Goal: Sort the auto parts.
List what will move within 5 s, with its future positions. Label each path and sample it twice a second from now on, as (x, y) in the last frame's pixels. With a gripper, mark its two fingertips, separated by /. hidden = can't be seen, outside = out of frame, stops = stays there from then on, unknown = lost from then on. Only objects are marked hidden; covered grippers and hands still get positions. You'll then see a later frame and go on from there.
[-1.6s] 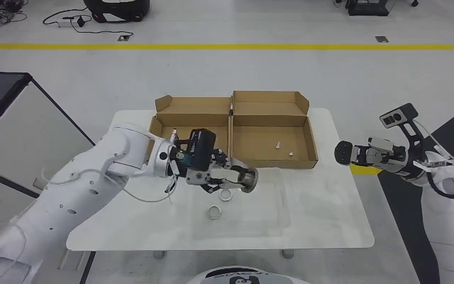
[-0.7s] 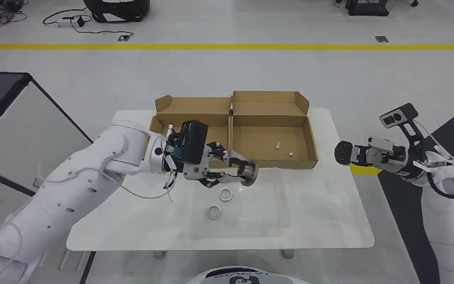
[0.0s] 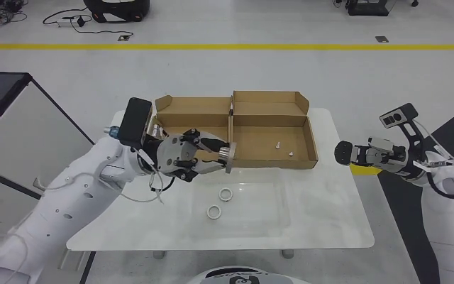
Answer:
metal flange: (228, 158) (199, 150) (170, 141) (154, 137) (143, 134) (126, 128) (109, 121) (105, 120) (111, 122) (125, 121) (108, 111)
robot's left gripper: (227, 147)/(226, 159) (193, 141)/(191, 154) (165, 131)/(162, 145) (149, 125)/(145, 139) (143, 124)/(139, 139) (124, 119)/(118, 134) (97, 108)/(86, 123) (136, 115)/(129, 129) (113, 112)/(104, 126) (135, 114)/(128, 128) (107, 102)/(97, 115)

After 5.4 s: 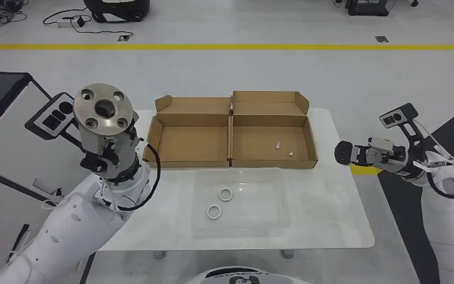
metal flange: (104, 110) (128, 106) (175, 81) (204, 53) (210, 80) (215, 95) (218, 96) (214, 108) (215, 118) (214, 127) (211, 136)
robot's left gripper: (106, 101)/(95, 114) (128, 98)/(118, 110) (172, 77)/(169, 84) (200, 48)/(202, 54) (204, 77)/(208, 82) (211, 93)/(215, 99) (214, 92)/(218, 97) (208, 108)/(211, 113) (214, 112)/(217, 117) (211, 123)/(213, 128) (209, 132)/(210, 136)

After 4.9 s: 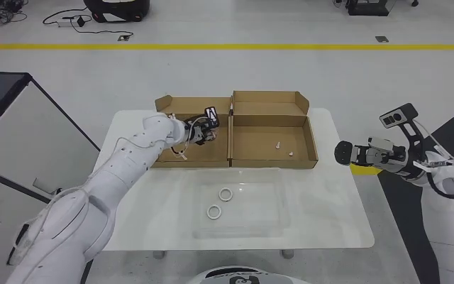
robot's left gripper: (209, 131)/(210, 135) (209, 134)/(210, 139) (210, 136)/(211, 141) (206, 119)/(213, 145) (210, 100)/(218, 135) (220, 112)/(222, 153) (231, 139)/(231, 182) (232, 162)/(228, 207) (234, 176)/(229, 220) (233, 180)/(229, 223) (235, 182)/(232, 215)

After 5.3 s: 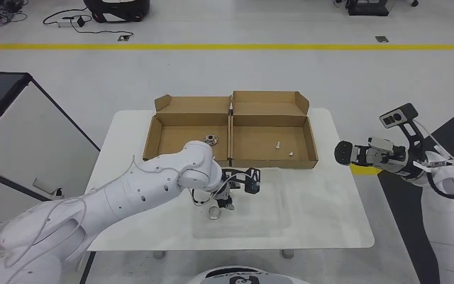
silver ring collar: hidden hidden (226, 195) (226, 196) (226, 197) (226, 199) (226, 201) stops
robot's left gripper: (233, 184)/(230, 212) (232, 187)/(230, 205) (230, 185)/(228, 198) (227, 184)/(225, 197) (227, 184)/(224, 199) (228, 183)/(224, 205) stops

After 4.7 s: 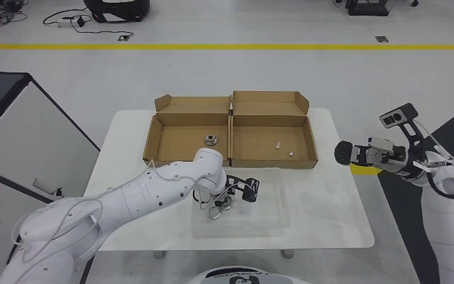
silver ring collar: (226, 204) (226, 204) (226, 204) (230, 199) (246, 183) (248, 165) (245, 147) (243, 129) (231, 121) (218, 112) (193, 102)
robot's left gripper: (228, 190)/(224, 206) (228, 190)/(224, 205) (226, 197)/(226, 198) (230, 192)/(230, 193) (247, 176)/(247, 177) (264, 154)/(264, 154) (248, 137)/(248, 138) (243, 121)/(243, 122) (233, 110)/(233, 111) (224, 103)/(224, 104) (198, 85)/(198, 86)

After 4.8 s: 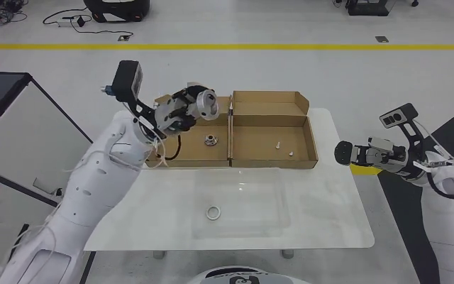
silver ring collar: (208, 105) (170, 98) (150, 98) (142, 102) (134, 105) (157, 116) (128, 108) (182, 124) (212, 103) (226, 94) (214, 104)
robot's left gripper: (213, 93)/(213, 94) (177, 81)/(177, 82) (149, 86)/(149, 87) (179, 106)/(179, 107) (142, 89)/(142, 90) (165, 101)/(164, 102) (137, 92)/(136, 93) (187, 112)/(187, 112) (222, 99)/(222, 100) (225, 85)/(226, 86) (214, 96)/(214, 97)

